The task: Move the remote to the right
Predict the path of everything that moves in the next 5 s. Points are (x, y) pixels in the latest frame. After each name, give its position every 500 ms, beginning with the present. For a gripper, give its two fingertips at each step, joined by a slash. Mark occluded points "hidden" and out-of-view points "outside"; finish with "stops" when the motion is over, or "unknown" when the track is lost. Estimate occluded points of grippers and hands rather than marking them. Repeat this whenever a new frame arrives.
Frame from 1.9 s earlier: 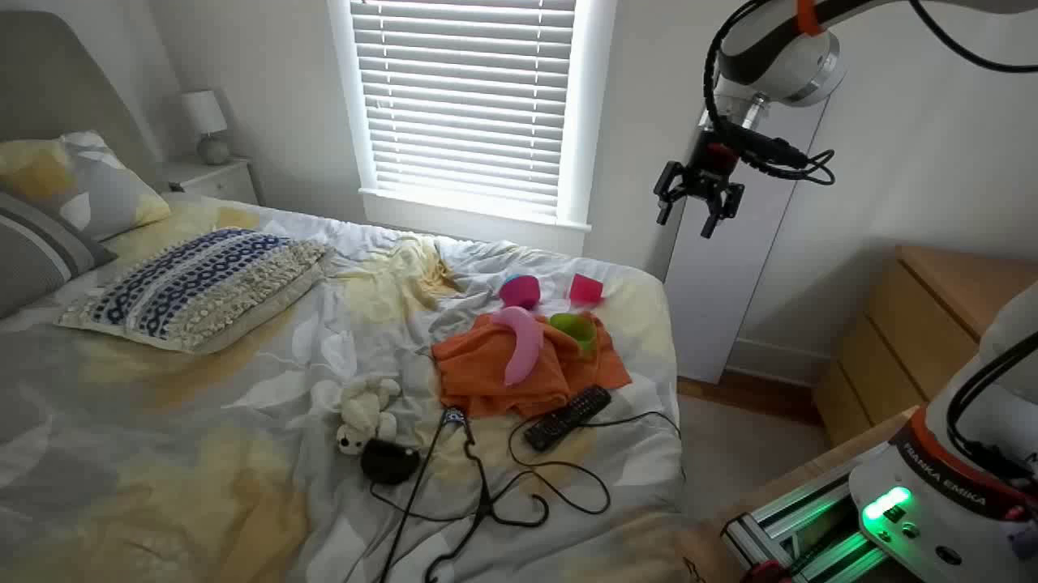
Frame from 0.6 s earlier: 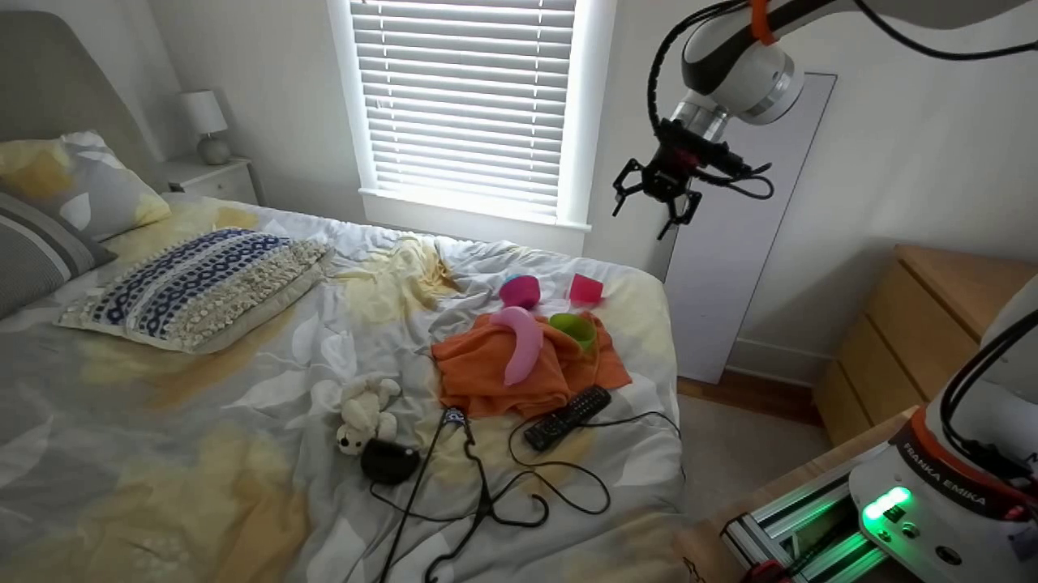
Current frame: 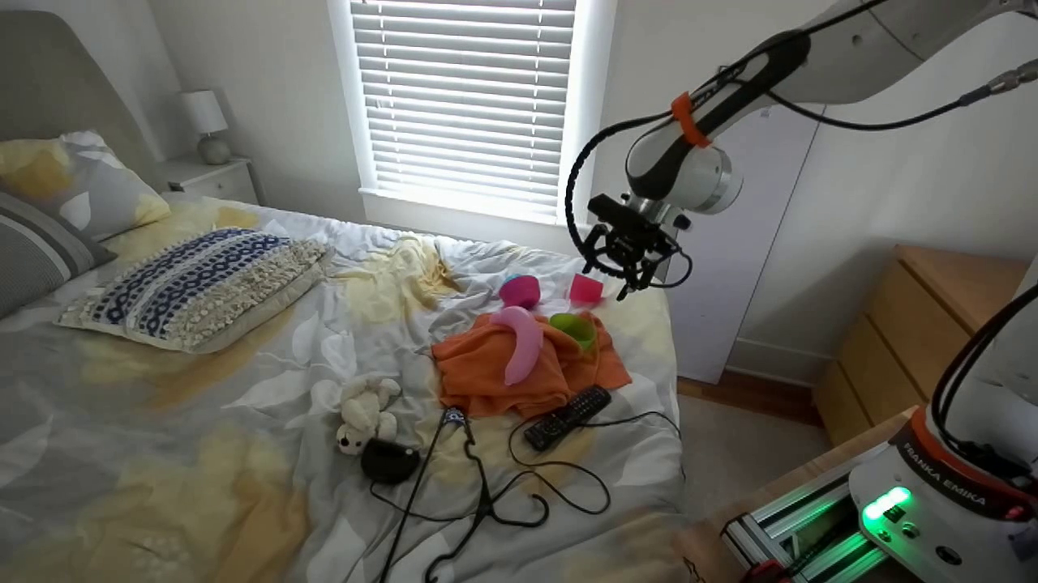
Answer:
gripper: (619, 298)/(586, 274) (637, 356)/(609, 332) (634, 357)/(606, 333) (611, 374)/(578, 353) (614, 402)/(581, 383) (599, 412)/(574, 398) (594, 414)/(572, 402) (596, 382)/(575, 369) (603, 340)/(582, 328) (612, 371)/(577, 351) (607, 397)/(572, 376)

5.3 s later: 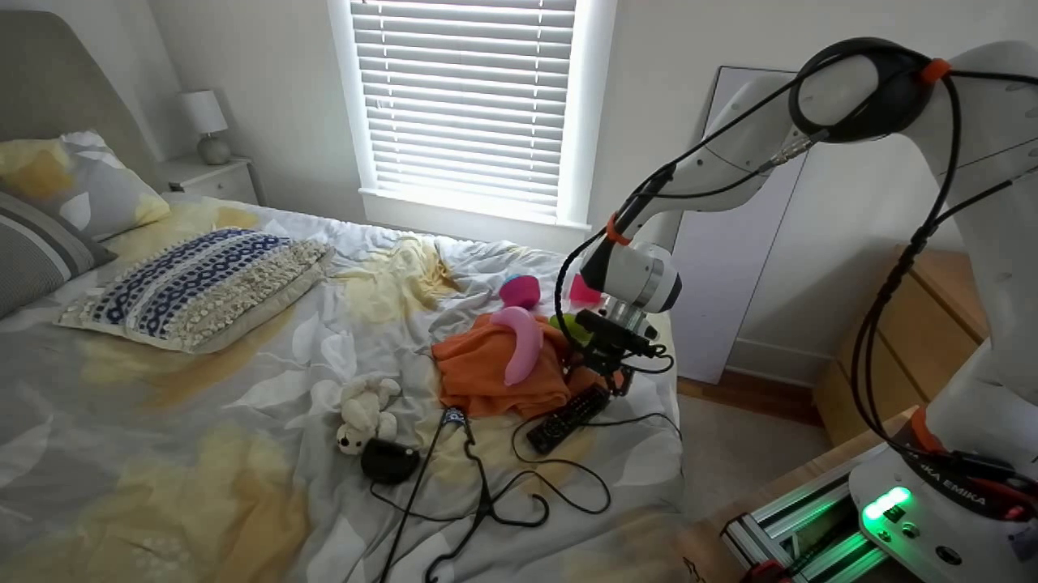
gripper: (602, 408)/(566, 388) (605, 420)/(568, 400) (590, 417)/(569, 406) (595, 411)/(574, 400) (606, 383)/(584, 371) (606, 359)/(583, 346) (614, 377)/(576, 357) (611, 395)/(577, 372) (607, 412)/(573, 391) (598, 423)/(563, 402) (584, 426)/(563, 414)

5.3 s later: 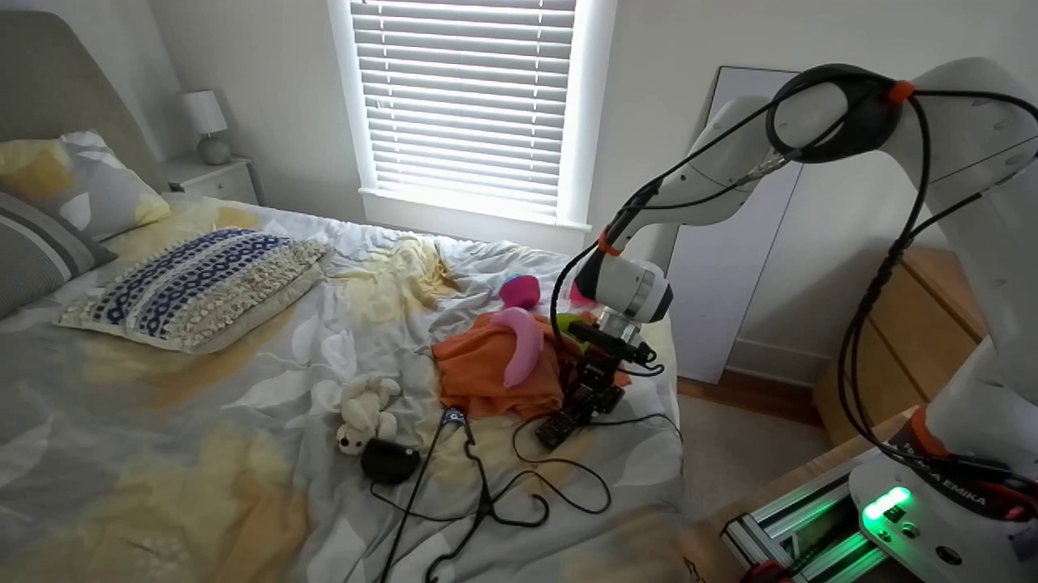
black remote control: (577, 418) (585, 384) (584, 335) (588, 245) (590, 210) (590, 224) (590, 238) (592, 240) (595, 241) (594, 253) (592, 265)
gripper: (584, 426)/(563, 413) (592, 399)/(570, 386) (590, 356)/(567, 343) (585, 247)/(570, 234) (589, 205)/(583, 194) (581, 229)/(583, 219) (583, 244)/(586, 233) (584, 248)/(587, 237) (588, 248)/(590, 237) (587, 259)/(589, 249) (586, 276)/(589, 266)

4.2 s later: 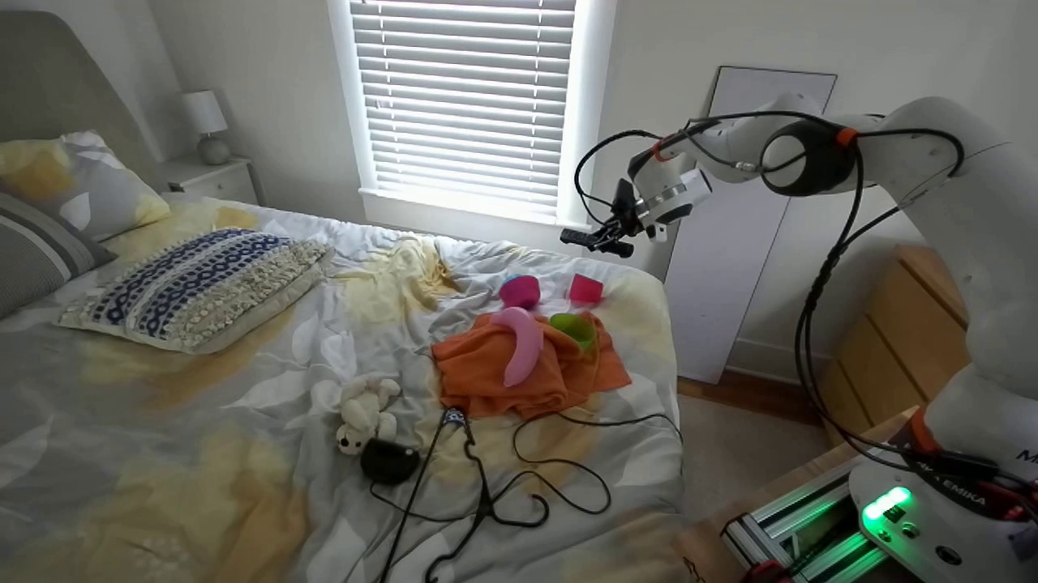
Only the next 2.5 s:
black remote control: (597, 243) (592, 260) (592, 268) (592, 276) stops
gripper: (589, 250)/(592, 240) (586, 267)/(588, 257) (586, 275)/(588, 262) (589, 254)/(587, 236) (604, 254)/(591, 235) (630, 274)/(606, 260)

